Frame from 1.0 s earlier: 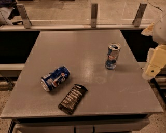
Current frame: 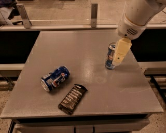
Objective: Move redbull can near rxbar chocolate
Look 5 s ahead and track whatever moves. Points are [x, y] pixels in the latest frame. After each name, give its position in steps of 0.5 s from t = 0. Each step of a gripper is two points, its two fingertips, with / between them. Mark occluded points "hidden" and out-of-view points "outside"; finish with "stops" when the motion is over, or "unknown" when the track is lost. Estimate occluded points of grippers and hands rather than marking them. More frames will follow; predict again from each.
dented Red Bull can: [113, 56] [113, 56] [113, 56] [113, 51] [113, 47] [104, 50] [99, 56] [99, 61] [99, 68] [98, 68] [96, 67]
robot gripper: [116, 64]/[117, 32] [114, 61]/[115, 38] [113, 58]/[113, 44] [115, 53]/[115, 40] [116, 47]/[116, 35] [109, 49]/[106, 37] [103, 55]/[100, 43] [102, 60]/[98, 48] [100, 68]/[96, 56] [100, 68]/[95, 56] [98, 67]/[94, 55]

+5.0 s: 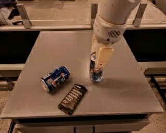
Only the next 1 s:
dented Red Bull can: [96, 67] [96, 78] [94, 107]
robot gripper: [98, 67]/[94, 55] [101, 71]/[94, 52] [107, 79]/[92, 40]

